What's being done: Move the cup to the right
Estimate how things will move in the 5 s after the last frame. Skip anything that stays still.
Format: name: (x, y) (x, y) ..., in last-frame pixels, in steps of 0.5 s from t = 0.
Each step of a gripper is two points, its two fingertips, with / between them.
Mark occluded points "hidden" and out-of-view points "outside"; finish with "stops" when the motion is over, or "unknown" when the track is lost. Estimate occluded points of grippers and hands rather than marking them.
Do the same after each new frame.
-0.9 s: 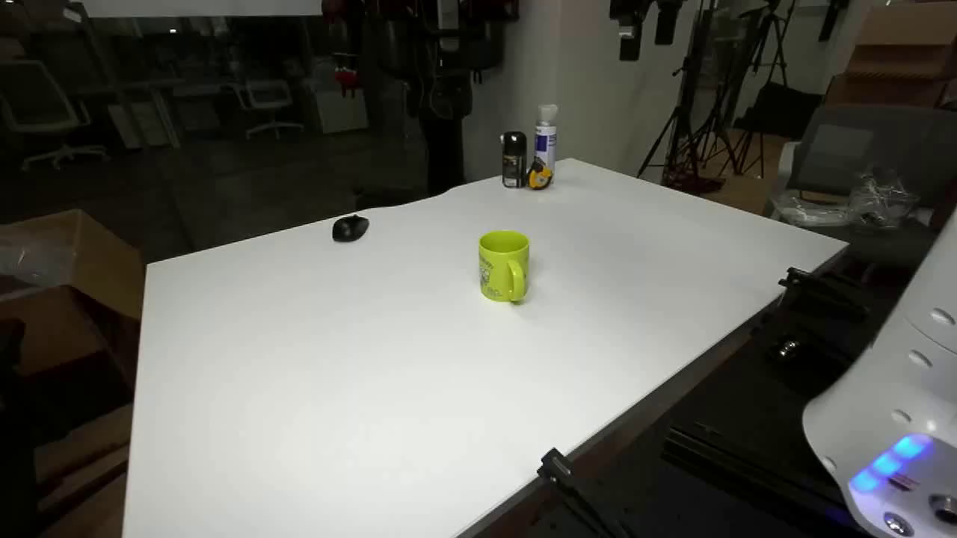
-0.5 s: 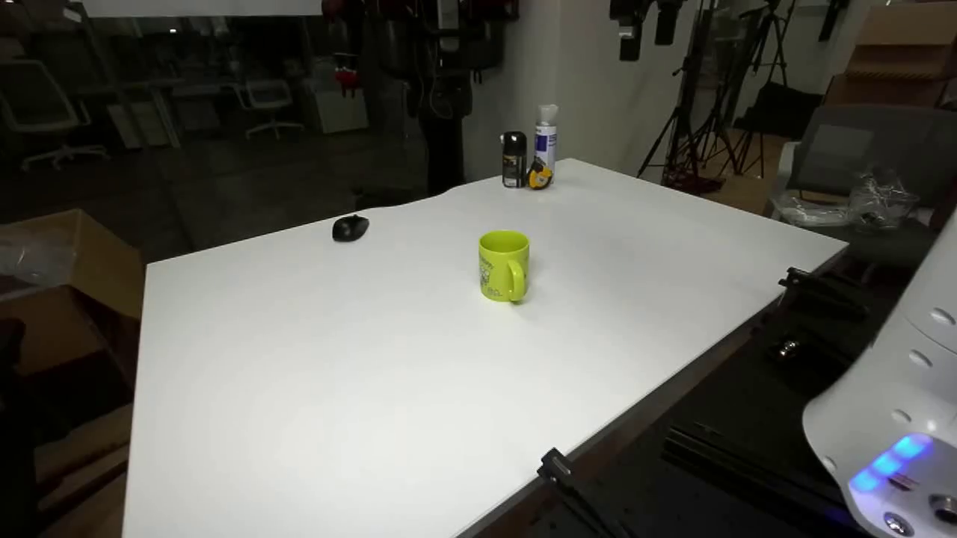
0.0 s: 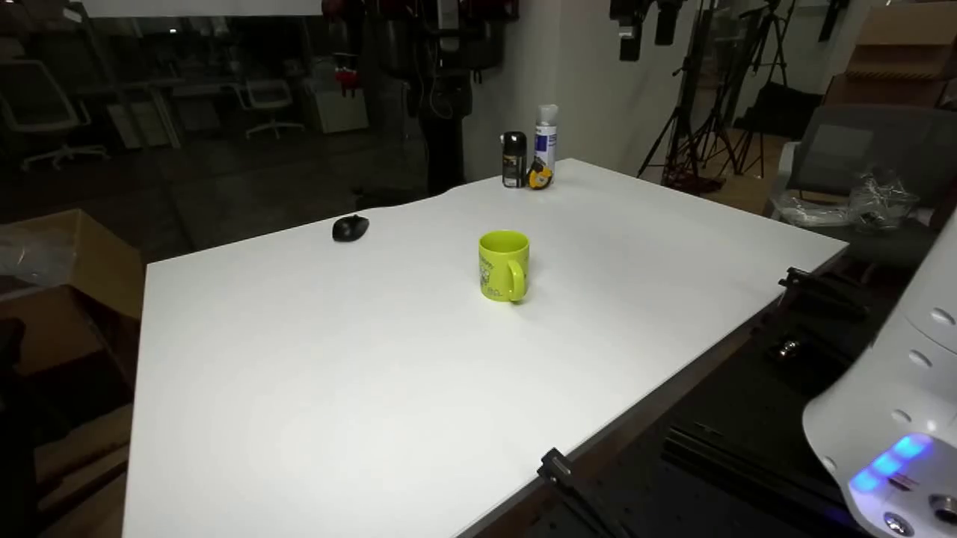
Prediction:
gripper: (660, 45)/(628, 61) (634, 40)/(594, 54) (615, 120)/(570, 129) (590, 165)/(549, 177) (586, 172)/(546, 184) (564, 207)/(527, 222) (544, 223)/(510, 239) (537, 231)/(506, 247) (527, 242)/(513, 250) (518, 246)/(515, 248) (518, 246)/(514, 248)

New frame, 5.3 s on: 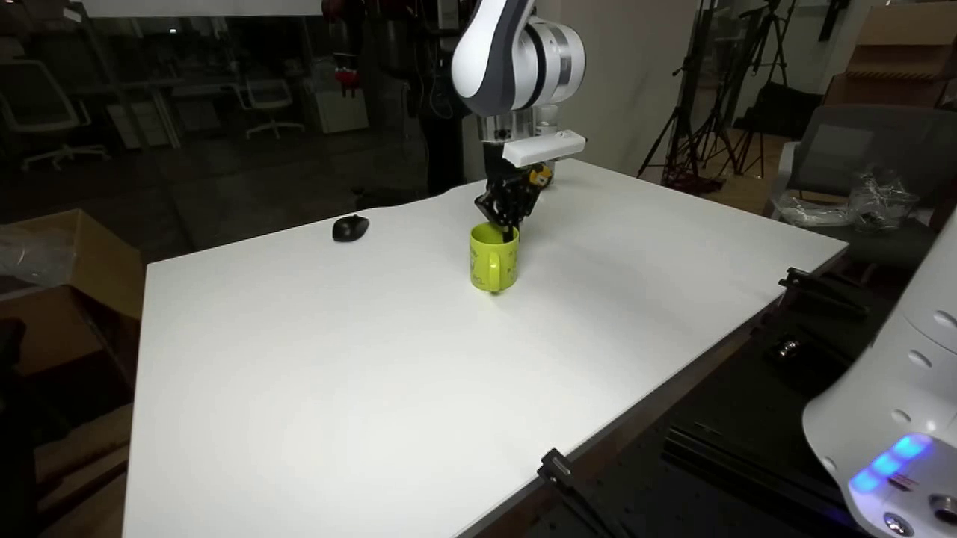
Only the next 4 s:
lime green mug: (495, 257) (498, 232) (513, 214) stops
gripper: (513, 241)/(509, 242) (520, 220)/(515, 221) (536, 206)/(531, 206) (536, 207)/(531, 206) (534, 209)/(530, 208) (531, 206)/(528, 205) (537, 202)/(517, 198) (538, 189)/(501, 180) (532, 178)/(495, 167)

